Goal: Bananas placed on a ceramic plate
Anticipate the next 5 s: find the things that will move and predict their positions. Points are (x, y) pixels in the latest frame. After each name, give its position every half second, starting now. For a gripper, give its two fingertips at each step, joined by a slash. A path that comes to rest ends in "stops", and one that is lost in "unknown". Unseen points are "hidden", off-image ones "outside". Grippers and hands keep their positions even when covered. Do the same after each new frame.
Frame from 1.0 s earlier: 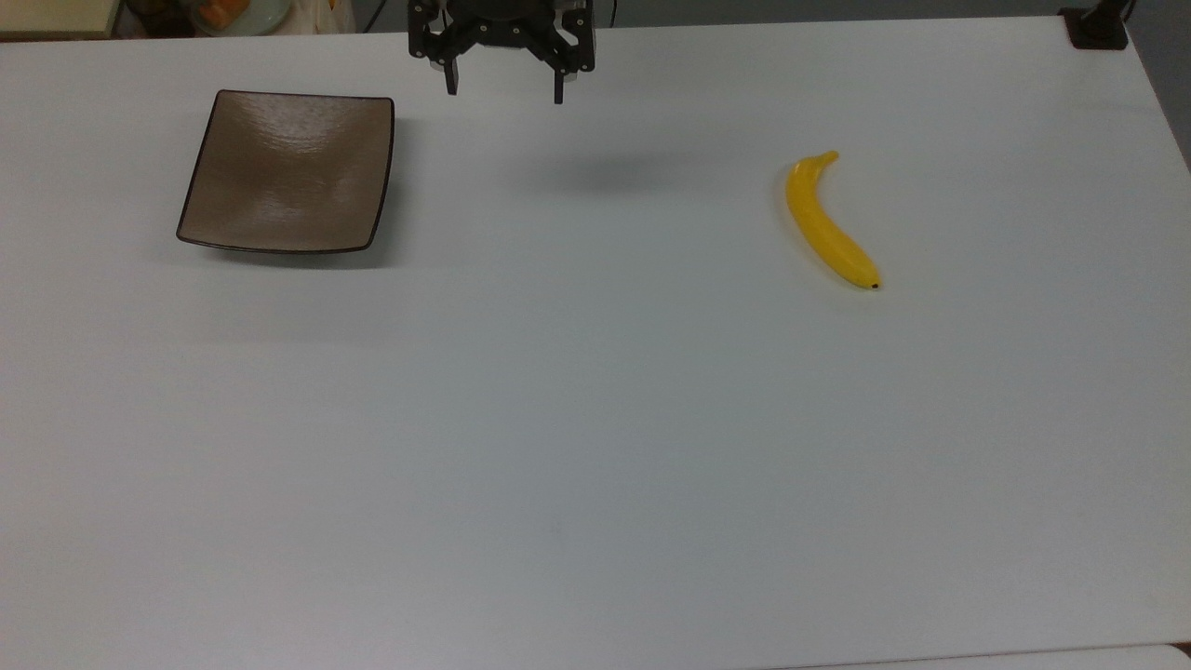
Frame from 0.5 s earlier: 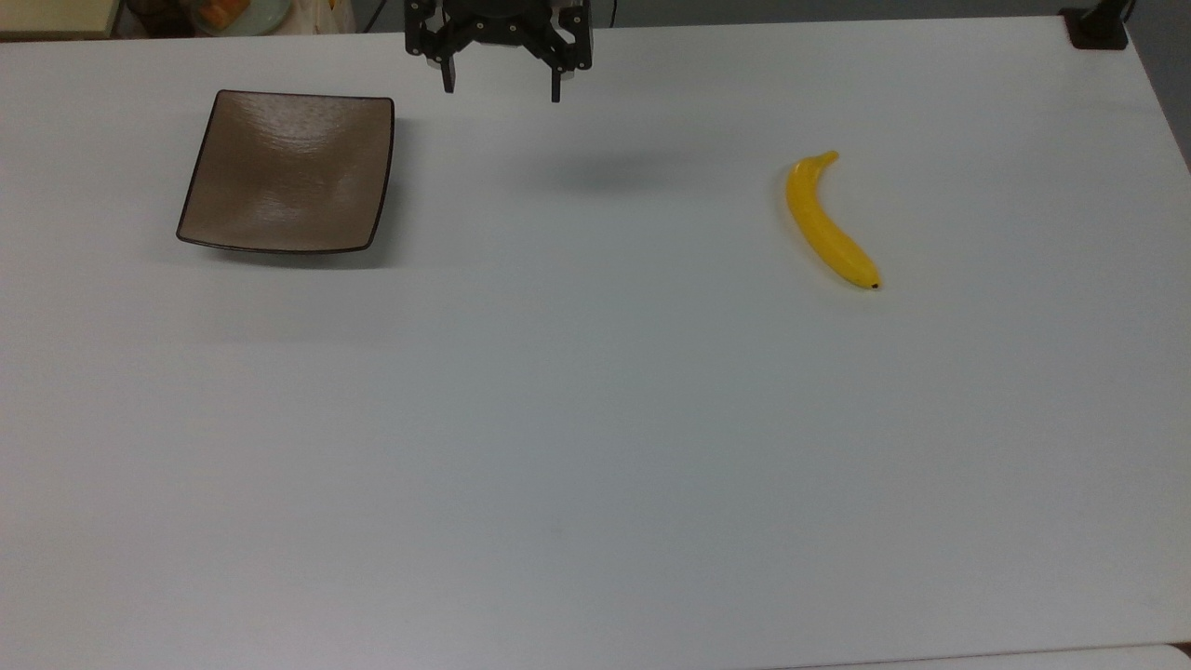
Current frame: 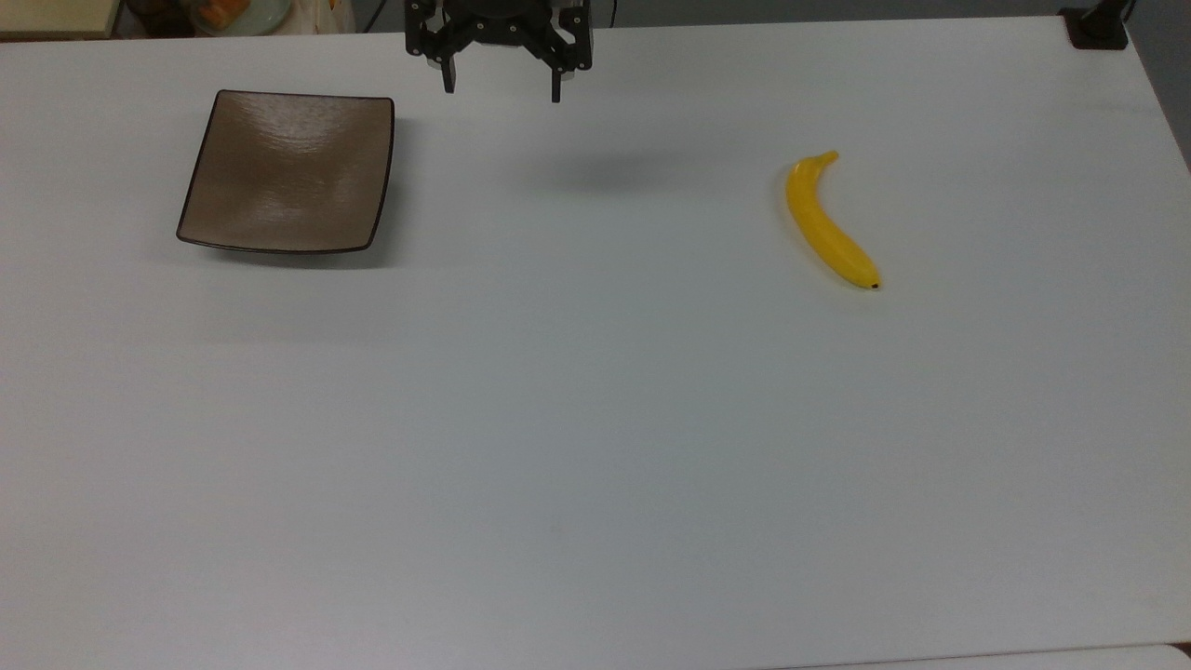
yellow banana: (824, 225) (824, 225) (824, 225) (824, 225) (824, 225) (824, 225) (827, 225) (845, 226) (782, 187) (610, 168) (435, 154)
gripper: (459, 86)/(555, 95) (501, 100)/(594, 103) (589, 125)/(676, 119) (685, 158)/(768, 148) (762, 177)/(840, 164) (775, 192)/(848, 178) (790, 196)/(824, 190) (795, 198)/(822, 192) (735, 157)/(762, 150) (556, 136)/(585, 129) (362, 110)/(392, 105)

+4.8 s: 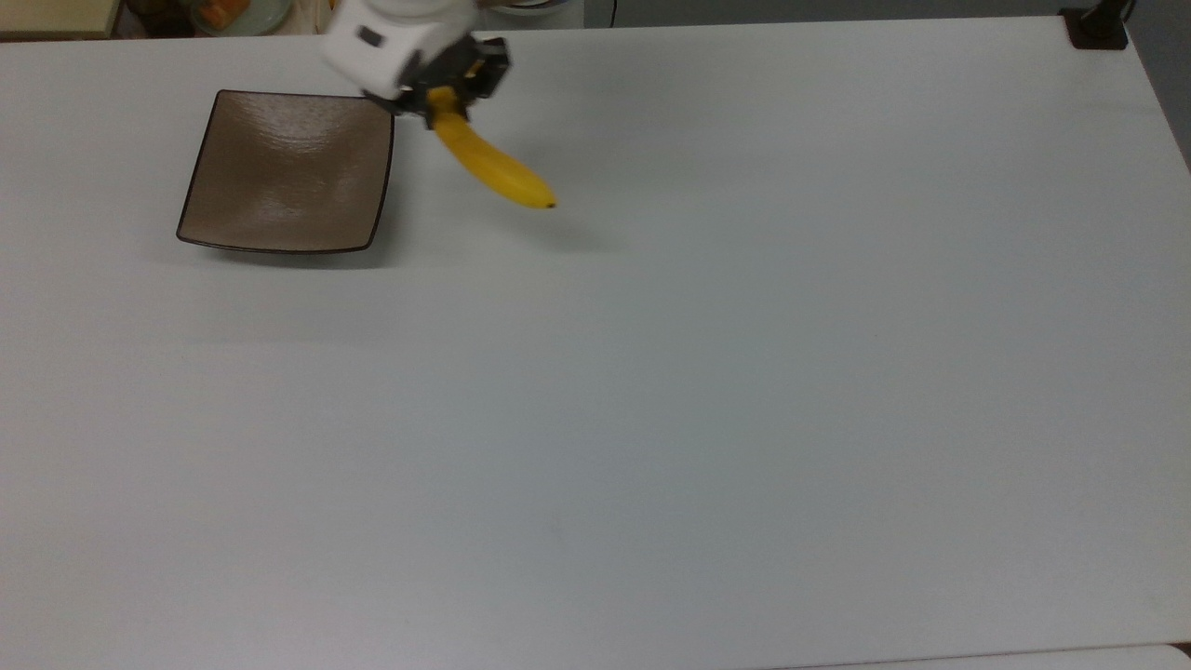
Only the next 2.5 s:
yellow banana: (486, 158) (354, 148) (295, 177) (279, 187) stops
gripper: (430, 123)/(461, 117) (295, 96)/(328, 91) (256, 98)/(341, 88) (270, 96)/(355, 93) (360, 88)/(454, 90) (503, 88)/(600, 83)

